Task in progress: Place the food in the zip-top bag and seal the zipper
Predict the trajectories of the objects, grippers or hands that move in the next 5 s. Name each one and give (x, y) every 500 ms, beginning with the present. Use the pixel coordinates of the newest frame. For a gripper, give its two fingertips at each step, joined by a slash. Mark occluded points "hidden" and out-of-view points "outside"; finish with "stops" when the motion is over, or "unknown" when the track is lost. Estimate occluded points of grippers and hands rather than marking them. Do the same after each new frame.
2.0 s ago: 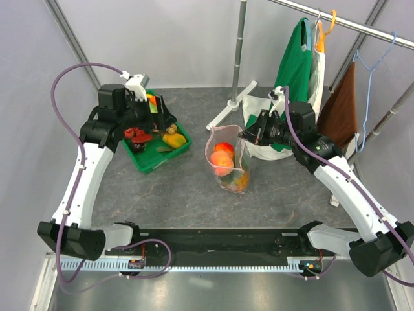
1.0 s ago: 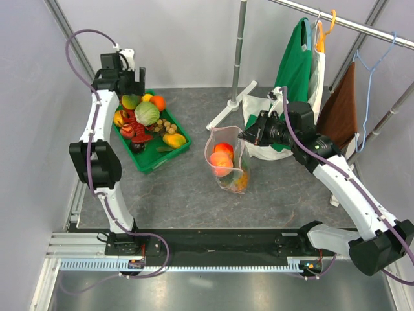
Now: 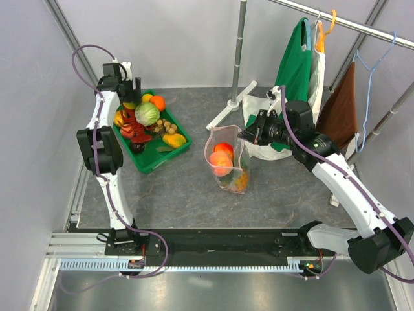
green-yellow mango: (131, 101) (131, 101) (131, 101) (131, 101) (131, 101) (131, 101) (127, 88) (157, 90) (217, 128) (232, 145) (239, 152)
robot's left gripper: (124, 99)/(140, 99) (123, 95)/(137, 95) (107, 70)/(127, 70) (119, 92)/(138, 92) (122, 99)/(140, 99) (124, 101)/(139, 101) (119, 95)/(135, 95) (147, 71)/(164, 77) (215, 126)/(223, 141) (220, 132)/(233, 148) (208, 130)/(213, 155)

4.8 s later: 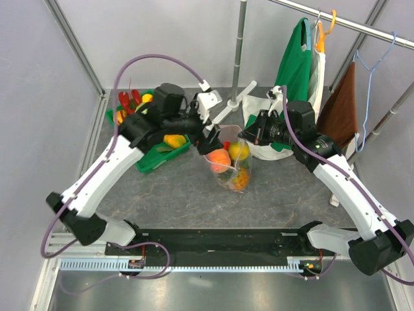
clear zip-top bag: (229, 158) (228, 159) (228, 161) (229, 168) (228, 171) (222, 171) (223, 169) (222, 170) (212, 176) (211, 180) (211, 181)
green-yellow mango: (239, 151) (238, 153) (237, 155) (235, 160) (230, 161) (230, 164) (231, 164) (214, 162) (201, 168) stops
pink-orange peach: (219, 161) (218, 162) (219, 163) (225, 165) (228, 174) (219, 178) (222, 176) (230, 178) (229, 180) (230, 184) (230, 184)
red-orange tomato: (224, 152) (224, 152) (222, 154) (215, 167) (213, 172) (212, 171) (214, 169) (201, 175) (192, 182) stops
small toy pineapple: (235, 178) (235, 178) (235, 180) (236, 188) (239, 190) (234, 192) (235, 192) (217, 188) (209, 193) stops
robot's left gripper: (213, 125)/(224, 145) (206, 146)/(203, 171) (212, 166)/(212, 166) (229, 161)/(229, 161) (199, 124)/(206, 144) (184, 137)/(188, 154) (204, 139)/(203, 147) (197, 154)/(197, 154) (198, 160)/(198, 160) (201, 163)/(201, 163) (200, 163)/(200, 163)
robot's right gripper: (240, 134)/(240, 134) (238, 136)/(238, 136) (236, 138)/(236, 138) (231, 136)/(231, 136) (228, 146)/(228, 146) (229, 150)/(229, 150) (230, 147)/(230, 147) (230, 144)/(230, 142) (223, 142)/(230, 122) (203, 155)/(205, 135) (200, 157)/(200, 148)

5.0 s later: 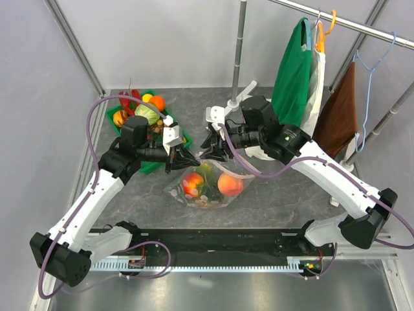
clear zip-top bag: (211, 181) (211, 181) (210, 181) (211, 181) (210, 180) (210, 179) (206, 177) (202, 173) (209, 169) (220, 163) (215, 168)
green-yellow mango: (203, 170) (202, 170) (199, 172) (201, 170) (201, 168) (201, 167) (199, 165) (198, 164) (208, 162) (222, 161) (213, 161)
pink-orange peach: (230, 184) (231, 183) (230, 181) (230, 182) (229, 181) (228, 181) (226, 179) (224, 177) (230, 177) (236, 174) (225, 168)
red-orange tomato: (193, 185) (193, 185) (191, 187) (191, 185) (191, 183) (190, 182) (187, 180) (185, 176) (194, 169) (207, 160) (198, 173)
small toy pineapple: (209, 195) (209, 195) (208, 196) (208, 196) (207, 195) (207, 195) (204, 192) (201, 189) (203, 186) (211, 183) (218, 188)
robot's left gripper: (200, 163)/(200, 163) (199, 161)/(199, 161) (196, 162)/(196, 162) (194, 152)/(196, 163) (198, 151)/(199, 157) (197, 152)/(197, 152) (192, 149)/(192, 149) (190, 144)/(190, 144) (186, 137)/(186, 137) (187, 131)/(194, 149) (189, 131)/(195, 155)
robot's right gripper: (200, 157)/(201, 148) (200, 154)/(200, 154) (202, 155)/(202, 155) (206, 154)/(206, 154) (203, 152)/(203, 152) (203, 152)/(203, 152) (211, 154)/(211, 154) (231, 166)/(231, 166) (250, 179)/(250, 179) (254, 181)/(254, 181) (239, 151)/(239, 151)

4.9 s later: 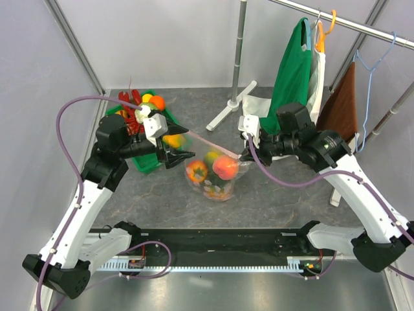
clear zip-top bag: (214, 166) (217, 174) (216, 177) (214, 179) (210, 174) (219, 142) (225, 132) (226, 174) (221, 180) (216, 186) (212, 190)
green-yellow mango: (213, 160) (213, 165) (213, 167) (211, 168) (206, 164) (214, 139) (219, 125) (221, 172) (216, 174) (212, 175) (208, 176)
pink-orange peach: (225, 167) (226, 172) (227, 174) (225, 174) (222, 168) (232, 133) (240, 124) (238, 163) (223, 167) (207, 172) (197, 176)
red-orange tomato: (197, 171) (200, 179) (201, 181) (201, 182) (196, 181) (205, 152) (213, 144) (217, 191) (215, 193) (212, 196) (210, 198)
small toy pineapple: (217, 187) (221, 192) (222, 193) (221, 192) (219, 189) (226, 163) (234, 147) (245, 192) (243, 191) (240, 189) (239, 188)
robot's left gripper: (189, 131)/(195, 153) (204, 148)/(206, 174) (212, 151)/(212, 166) (209, 163)/(209, 163) (205, 159)/(205, 159) (218, 116)/(218, 116) (227, 114)/(227, 114) (233, 172)/(233, 172) (220, 144)/(220, 144) (200, 179)/(204, 180) (203, 181)/(202, 204)
robot's right gripper: (241, 156)/(241, 156) (238, 160)/(238, 160) (238, 163)/(238, 163) (240, 163)/(240, 163) (246, 173)/(249, 153) (242, 143)/(257, 121) (244, 128)/(262, 111) (247, 119)/(268, 104) (248, 122)/(268, 107) stops

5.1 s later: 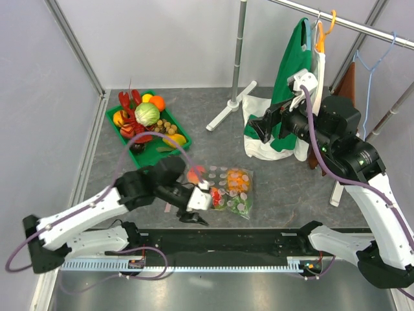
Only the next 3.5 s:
clear zip-top bag: (212, 190) (213, 190) (253, 186) (254, 179) (256, 175) (251, 176) (232, 181) (219, 183)
green-yellow mango: (208, 176) hidden (249, 188) (255, 179) hidden hidden hidden hidden
pink-orange peach: (197, 176) (197, 176) (254, 203) (266, 192) (266, 192) (258, 196) (230, 203) hidden
red-orange tomato: (210, 198) (210, 198) (260, 184) (263, 172) (265, 170) (265, 171) hidden (224, 194)
small toy pineapple: (239, 188) (239, 186) (232, 175) (228, 173) (232, 164) (228, 163) (221, 160) (221, 159)
robot's left gripper: (214, 208)/(209, 223) (242, 205)/(240, 210) (248, 147)/(250, 155) (251, 167)/(254, 187) (266, 188)/(264, 209) (282, 185)/(280, 203) (230, 201)/(225, 218) (216, 193)/(208, 217)
robot's right gripper: (250, 119)/(272, 105) (255, 104)/(279, 93) (254, 106)/(277, 94) (252, 109)/(275, 97) (253, 109)/(277, 97) (253, 109)/(276, 97) (253, 110)/(276, 97) (252, 114)/(274, 102)

